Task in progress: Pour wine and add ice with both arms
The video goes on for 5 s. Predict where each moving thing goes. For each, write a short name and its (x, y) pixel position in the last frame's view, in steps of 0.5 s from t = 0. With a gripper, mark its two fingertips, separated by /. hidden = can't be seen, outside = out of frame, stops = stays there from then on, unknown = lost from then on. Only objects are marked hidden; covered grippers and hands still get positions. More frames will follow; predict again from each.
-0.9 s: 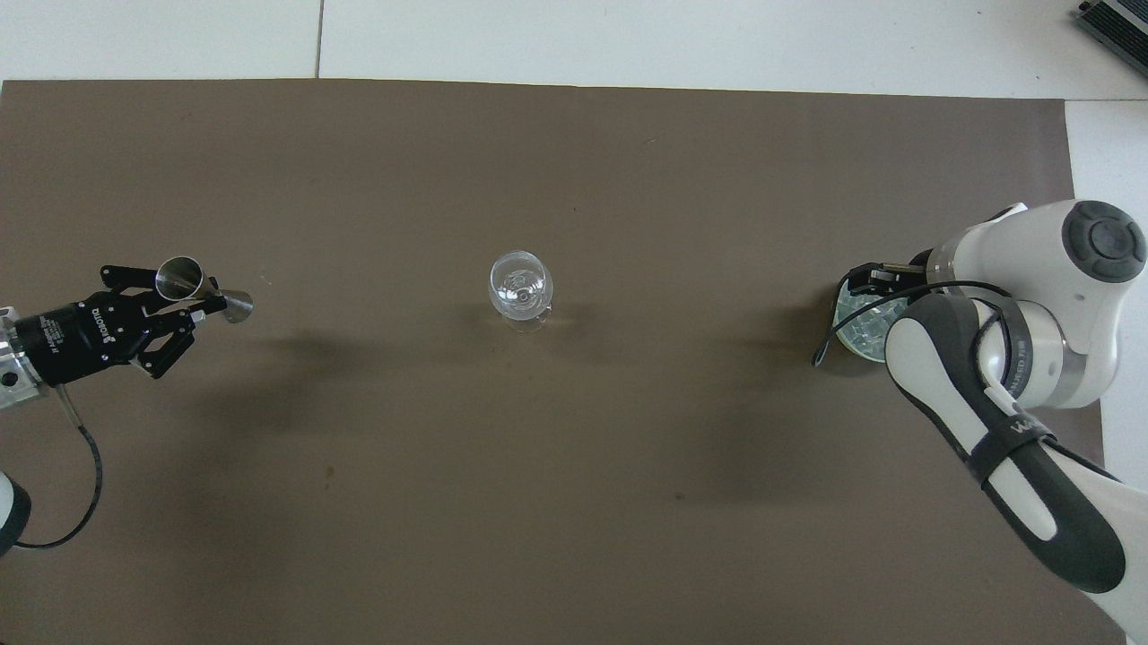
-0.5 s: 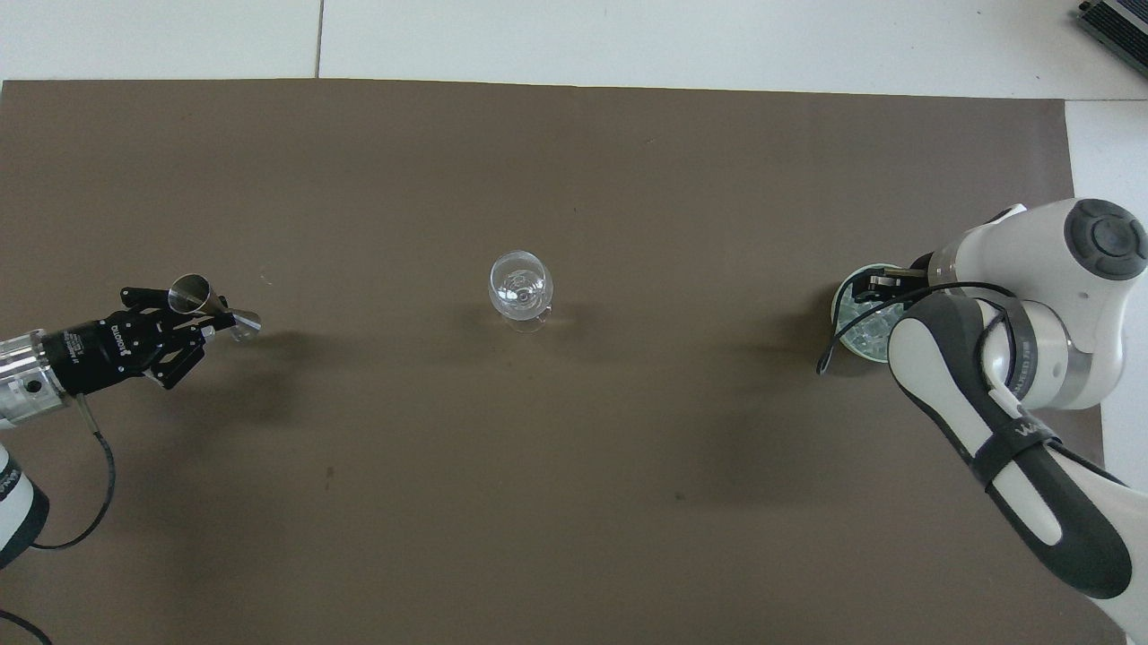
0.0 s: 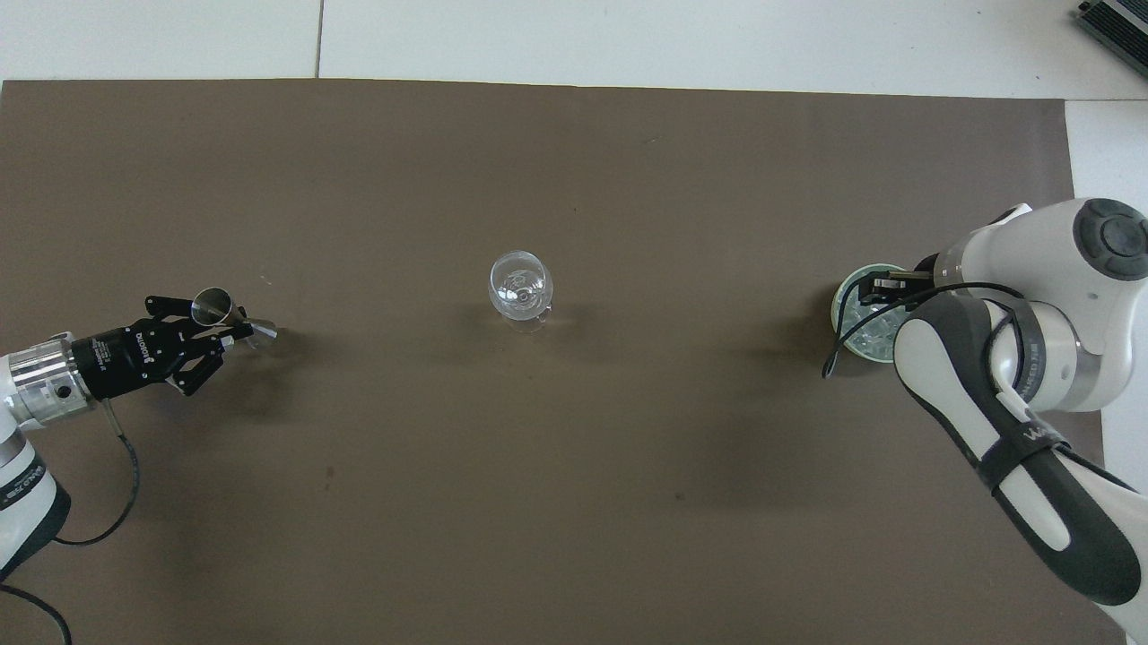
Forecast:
clear ice cube: hidden hidden (890, 296) (831, 279) (698, 258) (555, 260) (525, 272) (519, 275) (518, 282) stops
robot's left gripper: (243, 311)/(249, 324) (239, 312)/(245, 325) (238, 305)/(244, 318) (240, 303)/(246, 316) (218, 285)/(241, 339) (172, 290)/(189, 351) (118, 280)/(128, 348) (52, 255)/(61, 331) (7, 248)/(2, 326) outside (6, 251)/outside
robot's right gripper: (906, 300)/(865, 295) (907, 307)/(870, 302) (902, 293)/(887, 292) (858, 269)/(840, 267) (715, 240)/(698, 234) (564, 251)/(549, 240) (538, 266)/(524, 255) (527, 265)/(514, 253) (542, 275)/(503, 243) (552, 279)/(501, 236) (682, 280)/(623, 231)

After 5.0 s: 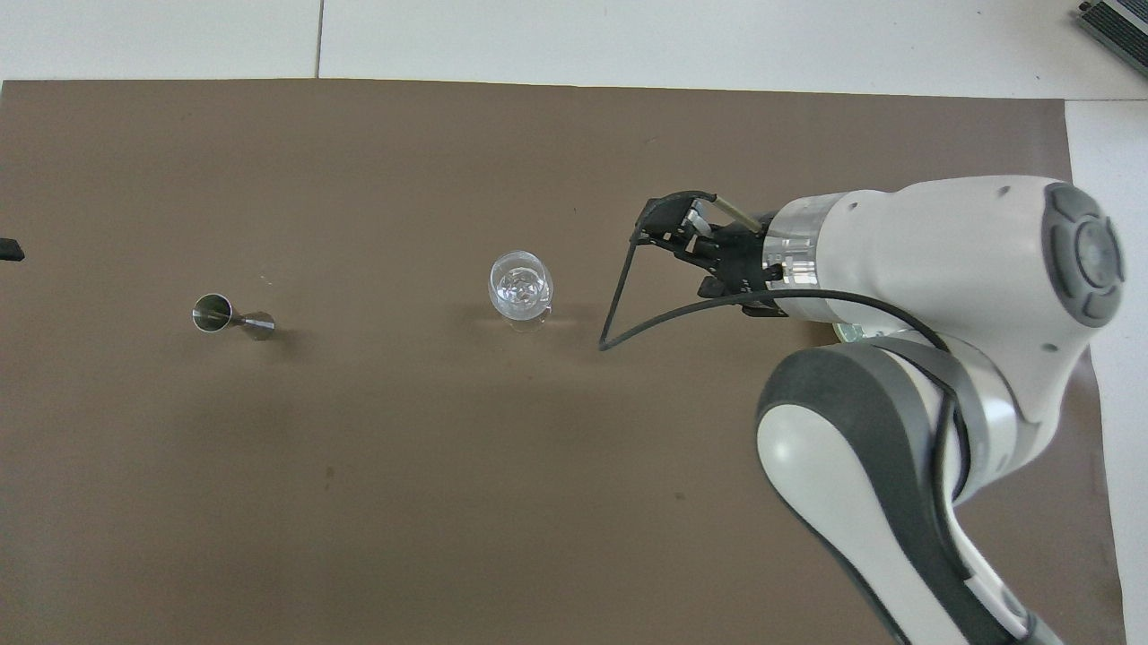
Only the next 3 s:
robot's left gripper: (9, 251)/outside (19, 246)/outside (53, 264)/outside (121, 295)/(21, 301) (128, 313)/(29, 317) (146, 333)/(42, 333) (145, 331)/(41, 334)
robot's right gripper: (696, 282)/(636, 234) (914, 319)/(828, 285) (986, 317)/(885, 300) (1014, 298)/(908, 295) (1010, 298)/(907, 292) (1006, 298)/(904, 293) (1028, 296)/(926, 288)

